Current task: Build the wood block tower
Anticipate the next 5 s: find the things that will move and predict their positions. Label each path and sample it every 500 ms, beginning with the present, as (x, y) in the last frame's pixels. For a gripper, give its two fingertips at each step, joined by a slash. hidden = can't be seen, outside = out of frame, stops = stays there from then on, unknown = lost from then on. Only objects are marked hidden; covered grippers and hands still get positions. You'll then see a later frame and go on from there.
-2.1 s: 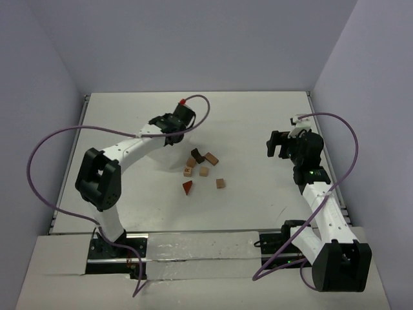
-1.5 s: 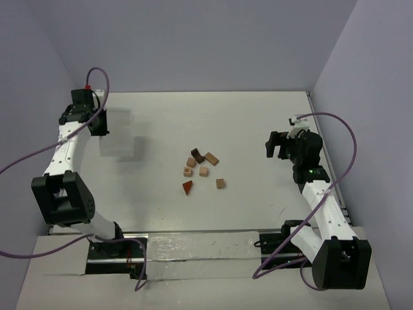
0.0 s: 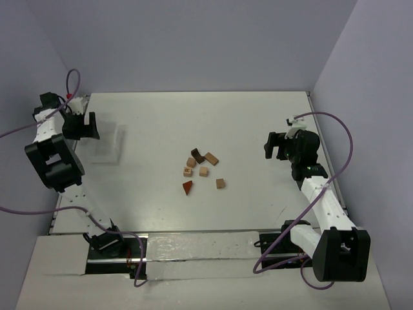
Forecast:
dark brown arch block: (197, 156) (197, 156) (197, 156) (197, 156) hidden hidden (199, 152) (197, 134) (188, 128) stops
robot's left gripper: (81, 138)/(99, 137) (96, 97)/(117, 106) (164, 158)/(173, 168) (189, 156)/(195, 163) (199, 155)/(204, 162) (200, 157)/(203, 162) (203, 158)/(204, 159) (193, 130)/(194, 130) (183, 125)/(183, 124) stops
robot's right gripper: (265, 145)/(286, 144) (265, 143)/(286, 141) (262, 146)/(283, 142) (262, 147)/(282, 143) (261, 147)/(281, 144) (261, 147)/(281, 144) (261, 147)/(281, 144) (253, 123)/(272, 114) (219, 120)/(232, 109) (189, 140)/(198, 125) (184, 139)/(192, 126)

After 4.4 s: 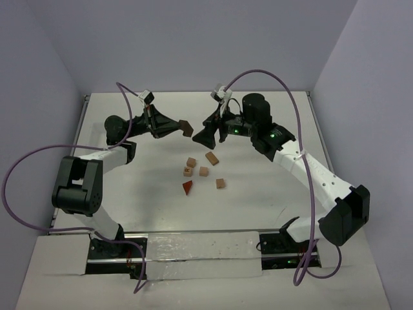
dark brown arch block: (186, 128) (186, 127) (184, 127) (184, 127) (185, 129) (185, 130) (185, 132) (188, 134) (188, 134) (190, 136) (192, 138)
robot's left gripper: (181, 125)/(181, 124) (180, 124)/(180, 123) (180, 123)/(179, 122) (180, 125)/(180, 124) (181, 125)/(180, 125) (181, 129)/(181, 128) (183, 130)/(182, 129) (185, 132)/(184, 131) (184, 132)/(184, 131) (185, 134)/(185, 133) (188, 137)/(187, 136)
robot's right gripper: (192, 138)/(202, 123) (185, 139)/(193, 125) (183, 136)/(188, 128) (180, 138)/(188, 124) (183, 142)/(190, 126) (184, 142)/(189, 130) (182, 146)/(188, 129) (183, 148)/(188, 131) (191, 150)/(197, 131) (189, 150)/(193, 130) (187, 147)/(188, 137)

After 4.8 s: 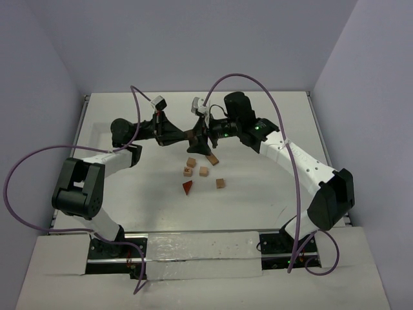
dark brown arch block: (192, 138) (192, 139) hidden hidden hidden hidden (208, 170) (207, 175) (209, 168) (210, 163) (210, 162)
brown rectangular block: (212, 158) (212, 158) (212, 158) (212, 158) (211, 159) (209, 163) (201, 176) (197, 183) stops
plain wooden cube: (204, 171) (204, 171) (204, 171) (204, 171) (204, 171) (203, 173) (196, 180) (190, 185) stops
robot's left gripper: (188, 136)/(187, 135) (187, 140)/(185, 134) (148, 111)/(154, 108) (132, 128)/(148, 131) stops
robot's right gripper: (187, 150)/(189, 135) (188, 146)/(189, 139) (204, 139)/(207, 132) (211, 142)/(215, 136) (220, 152)/(223, 146) (209, 162)/(212, 156) (205, 175)/(210, 170) (201, 180)/(207, 177) (207, 170)/(213, 168) (207, 164)/(214, 163) (206, 164)/(213, 163)

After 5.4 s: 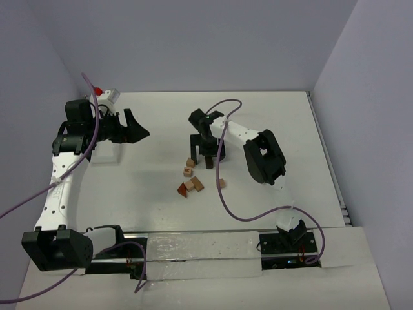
robot's left gripper: (132, 131)/(149, 132) (134, 133)/(149, 138) (159, 151)/(163, 169) (182, 159)/(180, 178) (186, 155)/(183, 174) (188, 156)/(185, 174) (190, 156)/(186, 173) (190, 156)/(187, 174) (191, 158)/(188, 175) stops
robot's right gripper: (197, 163)/(217, 162) (193, 144)/(214, 142) (215, 147)/(233, 138) (237, 146)/(255, 141) (235, 147)/(252, 143) (233, 149)/(249, 145) stops

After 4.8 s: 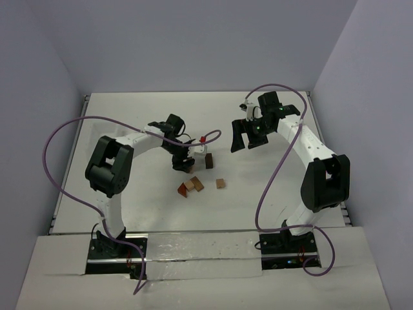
wooden cube with window marking: (189, 169) (194, 160) (203, 156) (207, 158) stops
robot's left gripper: (191, 160)/(189, 172) (193, 153)/(193, 165) (205, 145)/(206, 157) (208, 151)/(209, 163) (208, 153)/(210, 165) (209, 153)/(210, 164) (209, 153)/(210, 164) (209, 152)/(210, 164) (209, 151)/(211, 164) (208, 150)/(210, 167) (206, 138)/(207, 157)
robot's right gripper: (232, 151)/(248, 147) (232, 151)/(248, 147) (244, 146)/(260, 144) stops

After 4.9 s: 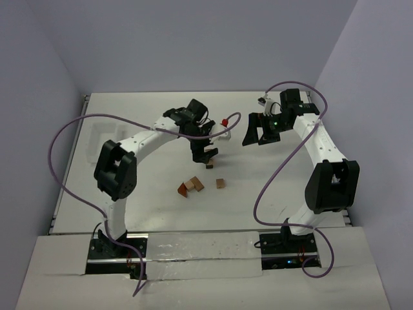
robot's left gripper: (207, 145)/(208, 163) (170, 127)/(179, 146) (161, 152)/(169, 164) (161, 151)/(170, 165) (150, 143)/(159, 156) (149, 140)/(156, 152) (147, 140)/(156, 152) (147, 140)/(156, 152) (145, 138)/(155, 150) (148, 138)/(160, 150) (148, 139)/(160, 149)
robot's right gripper: (243, 144)/(258, 143) (242, 149)/(257, 145) (233, 179)/(238, 171) (221, 185)/(221, 167) (198, 180)/(189, 161) (197, 187)/(187, 171) (200, 192)/(191, 177) (198, 190)/(192, 179) (201, 172)/(195, 159) (211, 153)/(208, 140) (211, 156)/(209, 143)

